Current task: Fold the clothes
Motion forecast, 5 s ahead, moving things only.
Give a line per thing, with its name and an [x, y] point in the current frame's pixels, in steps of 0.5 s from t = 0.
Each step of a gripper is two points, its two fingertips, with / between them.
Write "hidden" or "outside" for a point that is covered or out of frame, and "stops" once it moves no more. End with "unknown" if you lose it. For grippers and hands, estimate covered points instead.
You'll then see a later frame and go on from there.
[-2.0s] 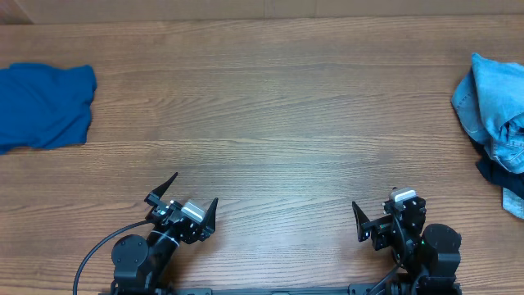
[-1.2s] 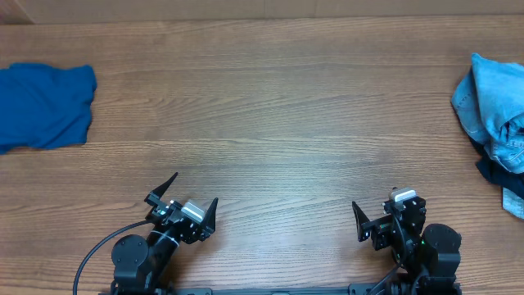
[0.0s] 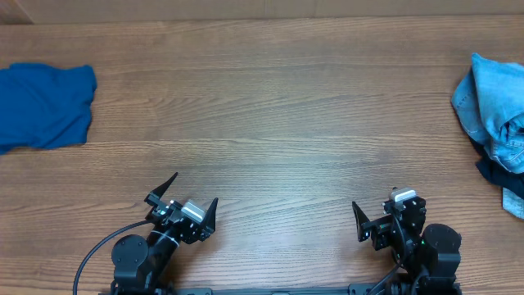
robot's right gripper: [352, 201]/[391, 190] [352, 201]/[391, 190] [352, 201]/[391, 190] [352, 201]/[391, 190] [336, 199]/[370, 173] [343, 187]/[370, 162] [355, 136]/[384, 141] [400, 68]/[433, 89] [519, 90]/outside [512, 87]/outside [508, 91]/[508, 91]

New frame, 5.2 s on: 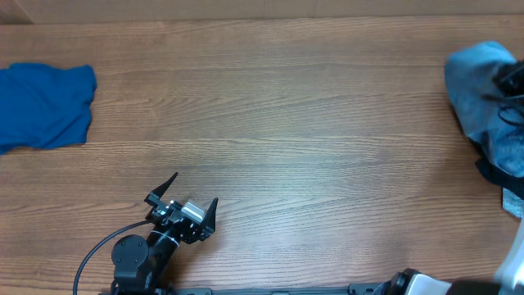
light blue jeans: [491, 103] [368, 88] [341, 115] [325, 134] [331, 137] stops
robot's left gripper: [178, 173]/[215, 196] [178, 173]/[215, 196] [178, 173]/[215, 196] [178, 173]/[215, 196] [180, 173]/[217, 197] [177, 168]/[218, 191] [174, 132]/[214, 140] [183, 92]/[220, 94] [216, 115]/[243, 107] [225, 121]/[253, 113] [228, 116]/[258, 110]
robot's right gripper: [505, 58]/[505, 58] [395, 0]/[395, 0] [325, 51]/[325, 51] [335, 70]/[344, 73] [340, 69]/[368, 77] [352, 70]/[389, 80] [350, 78]/[386, 88] [350, 83]/[387, 93] [350, 84]/[387, 94] stops

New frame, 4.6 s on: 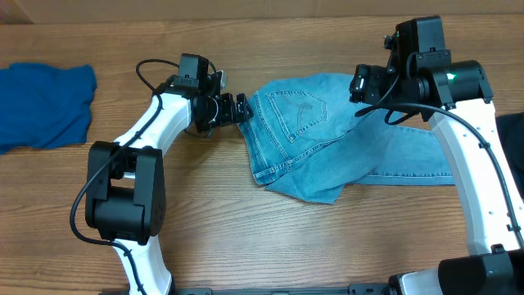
light blue jeans: [333, 137] [333, 137] [330, 133] [300, 121] [262, 112] [257, 112] stops
robot's left gripper: [221, 121]/[251, 113] [231, 119]/[259, 113] [246, 104]/[247, 103] [186, 45]/[187, 44] [120, 44]/[130, 41] [150, 70]/[178, 63] [242, 101]/[266, 105] [216, 121]/[237, 124] [150, 95]/[184, 93] stops
robot's right gripper: [350, 87]/[387, 97] [350, 87]/[387, 97] [350, 89]/[387, 99] [350, 90]/[387, 99] [349, 92]/[389, 102] [332, 115]/[369, 125] [328, 117]/[364, 125] [294, 141]/[330, 142] [248, 199]/[284, 192] [241, 186]/[277, 181] [253, 181]/[272, 180]

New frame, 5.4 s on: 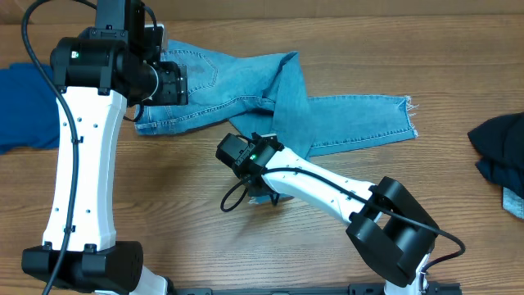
light blue jeans: [258, 113] [266, 104] [282, 88] [281, 88] [280, 88] [274, 106] [278, 108] [289, 120] [296, 129] stops
robot's left gripper: [152, 94]/[187, 92] [152, 93]/[188, 91] [152, 89]/[191, 87] [152, 79]/[191, 77] [152, 76]/[191, 74] [147, 75]/[190, 73] [146, 75]/[191, 73] [139, 73]/[187, 71] [115, 82]/[152, 67] [138, 73]/[162, 57] [155, 64]/[180, 52]
robot's right gripper: [277, 180]/[279, 180] [353, 88]/[353, 88] [450, 8]/[451, 8] outside [408, 12]/[408, 11] [383, 126]/[385, 123] [407, 111]/[410, 108] [446, 76]/[465, 66] [399, 73]/[435, 68] [380, 76]/[410, 73] [378, 78]/[408, 75]

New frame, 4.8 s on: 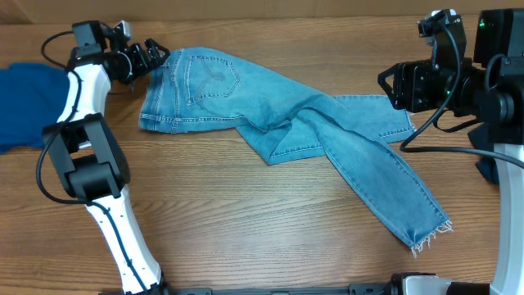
light blue jeans: [296, 129] [296, 129] [296, 129] [291, 130] [280, 145] [277, 148] [275, 148] [274, 148] [273, 148] [273, 148] [266, 135]
robot's left gripper: [147, 65]/[170, 52] [161, 62]/[176, 55] [161, 69]/[162, 68] [138, 55]/[138, 55] [129, 122]/[130, 122] [123, 119]/[129, 118] [128, 103]/[137, 101] [169, 108]/[171, 107] [196, 126]/[200, 125] [186, 123]/[194, 123] [188, 94]/[202, 94]
robot's right gripper: [378, 78]/[409, 75] [378, 78]/[408, 75] [378, 78]/[408, 75] [379, 71]/[409, 67] [379, 71]/[409, 68] [378, 74]/[409, 70] [376, 72]/[411, 68] [361, 94]/[385, 98] [365, 117]/[395, 122] [393, 132]/[423, 141] [386, 121]/[415, 131]

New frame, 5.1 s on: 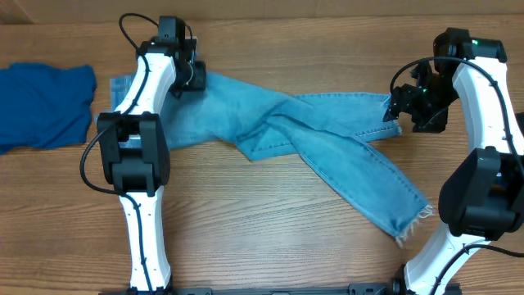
light blue jeans: [264, 131] [260, 125] [260, 125] [260, 125] [260, 126] [250, 98] [253, 99] [251, 104] [251, 104] [252, 103] [254, 100]
robot's left gripper: [188, 82]/[203, 81] [191, 71]/[207, 69] [192, 85]/[207, 82] [192, 88]/[207, 86] [192, 90]/[208, 88] [192, 91]/[209, 88] [193, 92]/[212, 89] [178, 86]/[199, 82] [162, 73]/[188, 67] stops
robot's right gripper: [383, 120]/[411, 131] [360, 132]/[389, 141] [357, 149]/[382, 153] [356, 151]/[372, 153] [364, 157]/[364, 157] [395, 39]/[395, 39] [408, 61]/[418, 60] [394, 78]/[407, 79] [373, 108]/[396, 114] [378, 111]/[401, 115] [434, 56]/[438, 56]

